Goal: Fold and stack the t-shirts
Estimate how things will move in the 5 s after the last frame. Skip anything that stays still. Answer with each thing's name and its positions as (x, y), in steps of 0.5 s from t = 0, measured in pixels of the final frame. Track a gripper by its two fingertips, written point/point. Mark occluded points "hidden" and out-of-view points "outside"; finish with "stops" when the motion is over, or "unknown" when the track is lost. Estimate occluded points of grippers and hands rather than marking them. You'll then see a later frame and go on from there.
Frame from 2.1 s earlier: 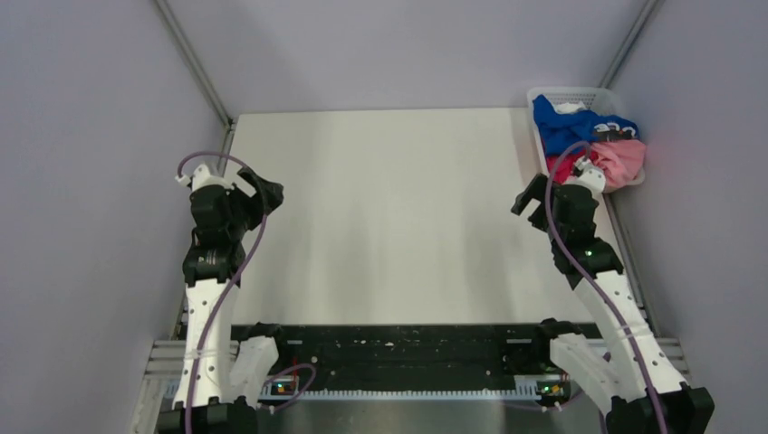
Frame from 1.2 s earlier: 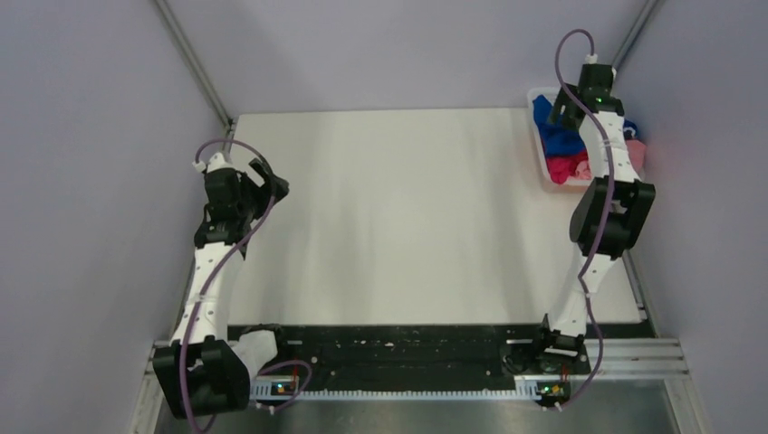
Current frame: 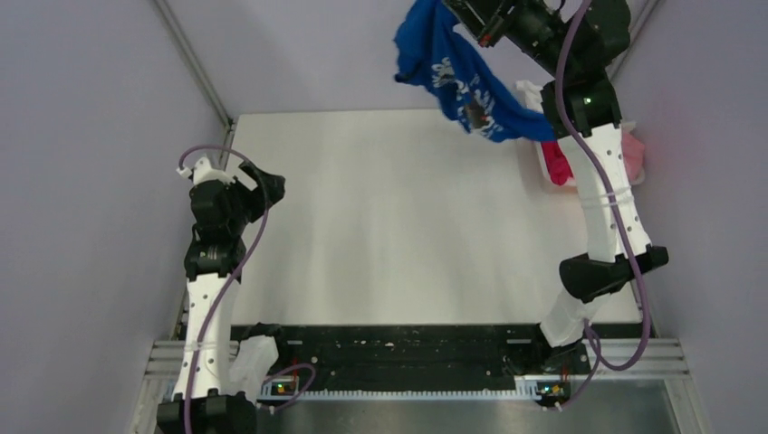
blue panda t-shirt: (466, 79) (392, 218) (397, 260) (399, 262) (400, 259) (391, 237) (380, 177) (390, 200) (390, 227) (391, 243) (394, 240)
robot's left gripper: (255, 197)/(281, 176) (262, 210)/(286, 188) (291, 259)/(317, 238) (301, 262)/(314, 254) (309, 255)/(309, 255) (291, 192)/(291, 192) (178, 183)/(178, 183) (177, 101)/(177, 101) (274, 132)/(287, 125) (277, 157)/(304, 142) (334, 262)/(363, 249)
robot's right gripper: outside (469, 125)/(469, 125) (503, 213)/(536, 224) (442, 224)/(474, 222) (439, 249)/(440, 249) (445, 178)/(445, 178) (531, 109)/(531, 109) (540, 23)/(540, 23) (448, 118)/(449, 118) (429, 154)/(458, 153) (438, 203)/(467, 207)

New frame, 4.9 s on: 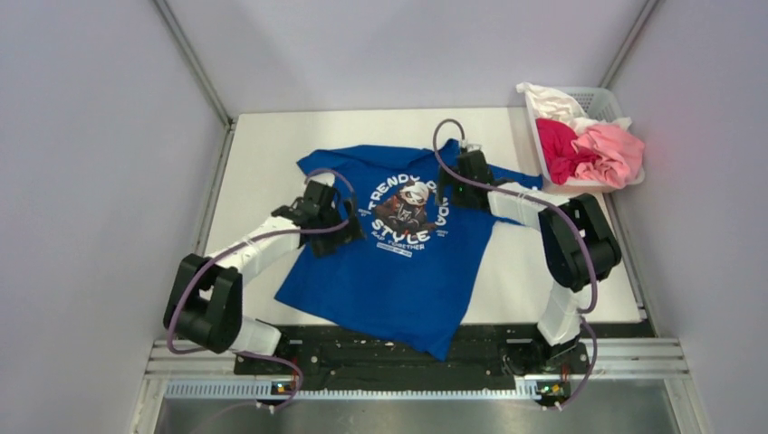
blue panda t-shirt: (394, 242) (394, 226) (377, 210) (375, 209) (374, 209) (374, 209) (374, 209) (372, 205) (376, 207) (387, 224) (396, 240)
robot's left gripper: (335, 250)/(363, 236) (339, 204)/(364, 189) (333, 163)/(357, 148) (264, 234)/(290, 210) (263, 275)/(281, 251) (276, 259)/(276, 259) (278, 259)/(278, 259) (276, 251)/(276, 251) (208, 143)/(208, 143) (133, 127)/(133, 127) (216, 135)/(216, 135)
robot's right gripper: (439, 198)/(468, 201) (419, 225)/(448, 228) (393, 216)/(423, 216) (440, 222)/(472, 227) (449, 229)/(481, 234) (455, 238)/(488, 243) (462, 272)/(491, 276) (473, 264)/(473, 264) (516, 123)/(516, 123) (724, 17)/(724, 17) (583, 78)/(583, 78)

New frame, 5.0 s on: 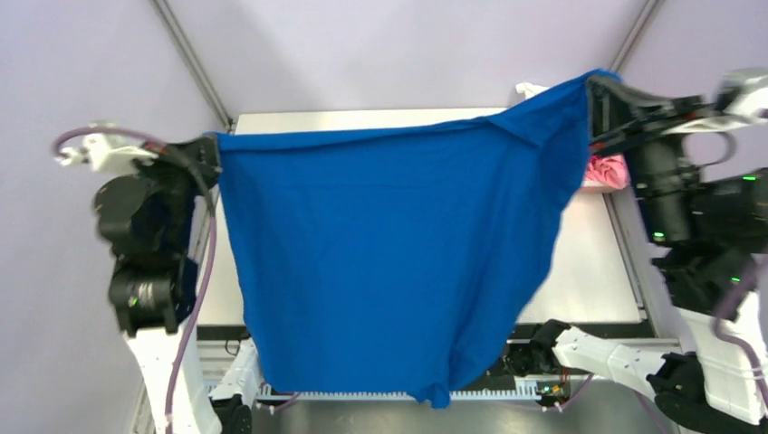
blue panda t-shirt: (396, 240) (394, 240) (381, 216) (383, 215) (385, 216) (384, 216) (377, 216) (377, 216) (377, 216) (379, 215) (386, 213)
robot's left gripper: (211, 133)/(211, 133) (260, 162)/(260, 162) (276, 125)/(276, 125) (269, 141)/(291, 121) (317, 200)/(346, 188) (266, 237)/(292, 220) (254, 228)/(277, 204) (280, 228)/(306, 208) (283, 236)/(309, 218) (276, 239)/(303, 222) (276, 239)/(303, 222)
robot's right gripper: (591, 73)/(591, 73) (489, 118)/(489, 118) (468, 115)/(468, 115) (454, 125)/(483, 128) (469, 195)/(495, 207) (471, 214)/(493, 225) (424, 215)/(447, 216) (474, 201)/(500, 212) (466, 190)/(477, 197) (479, 191)/(479, 191) (499, 170)/(531, 175)

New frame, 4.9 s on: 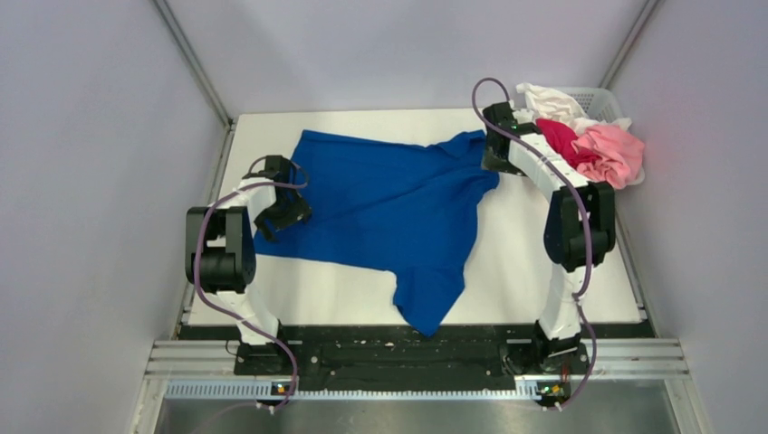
blue panda t-shirt: (386, 213) (386, 213) (389, 211) (412, 192) (413, 192) (413, 192) (413, 192) (413, 193) (413, 193) (413, 192) (414, 161)
robot's left gripper: (276, 240)/(302, 223) (273, 230)/(299, 209) (285, 244)/(311, 224) (294, 232)/(321, 214) (287, 251)/(308, 234) (299, 258)/(314, 248) (308, 253)/(308, 253) (308, 253)/(308, 253) (308, 253)/(308, 253) (305, 251)/(305, 251) (285, 160)/(285, 160)
robot's right gripper: (498, 169)/(529, 175) (431, 225)/(464, 223) (422, 247)/(453, 250) (473, 199)/(503, 208) (493, 200)/(523, 216) (493, 209)/(523, 225) (494, 219)/(525, 234) (475, 269)/(505, 278) (475, 275)/(499, 282) (486, 267)/(486, 267) (532, 162)/(532, 162)

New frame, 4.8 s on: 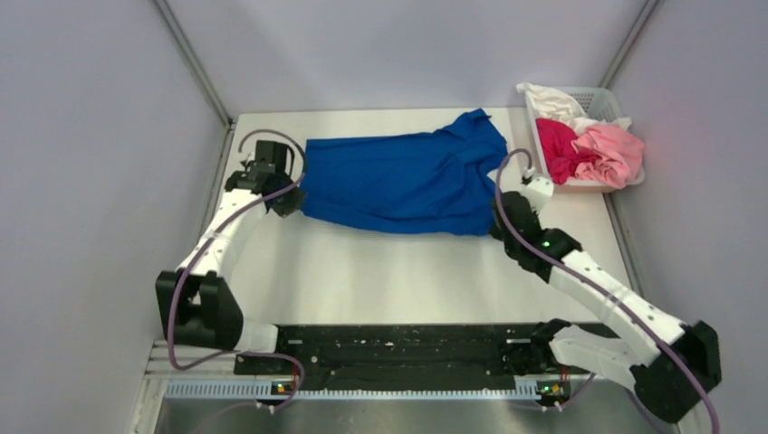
blue panda t-shirt: (410, 179) (420, 135) (461, 200) (439, 213) (415, 225) (398, 233) stops
robot's left gripper: (299, 204)/(299, 204) (236, 99)/(236, 99) (168, 114)/(168, 114) (267, 130)/(267, 130) (292, 165)/(292, 165) (280, 143)/(299, 122) (296, 154)/(318, 134) (304, 146)/(323, 126) (304, 129)/(319, 107) (299, 147)/(325, 129) (318, 203)/(342, 185)
robot's right gripper: (502, 219)/(502, 219) (608, 72)/(608, 72) (737, 64)/(737, 64) (555, 101)/(555, 101) (489, 136)/(489, 136) (452, 106)/(480, 111) (439, 142)/(466, 149) (419, 131)/(443, 139) (421, 124)/(445, 130) (447, 159)/(477, 165) (447, 187)/(475, 195)

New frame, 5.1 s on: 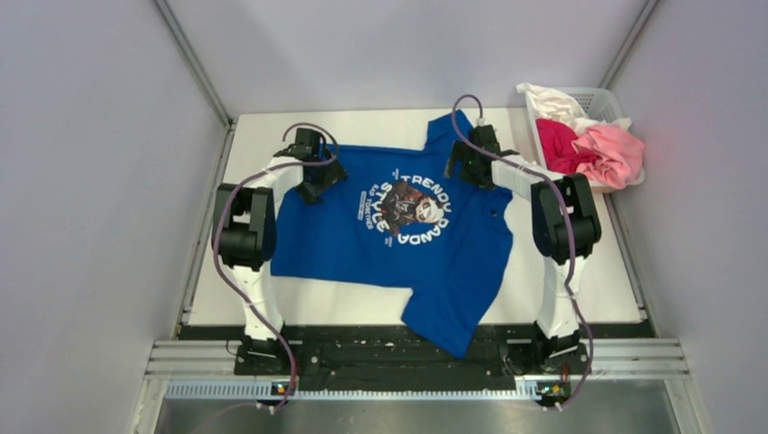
blue panda t-shirt: (401, 225) (414, 204) (414, 204) (414, 204) (414, 204) (414, 206) (412, 213) (411, 221) (410, 218) (409, 210) (408, 201)
robot's left gripper: (321, 200)/(344, 181) (329, 193)/(350, 172) (289, 243)/(315, 221) (286, 267)/(298, 254) (294, 261)/(295, 259) (292, 265)/(292, 265) (291, 269)/(291, 269) (281, 287)/(281, 287) (291, 256)/(291, 256) (281, 241)/(281, 241) (282, 233)/(282, 233)
robot's right gripper: (449, 176)/(477, 185) (457, 147)/(484, 154) (485, 182)/(516, 194) (484, 210)/(513, 225) (485, 230)/(516, 243) (463, 285)/(492, 291) (477, 305)/(477, 305) (478, 337)/(478, 337) (461, 260)/(461, 260) (468, 209)/(468, 209) (471, 191)/(471, 191)

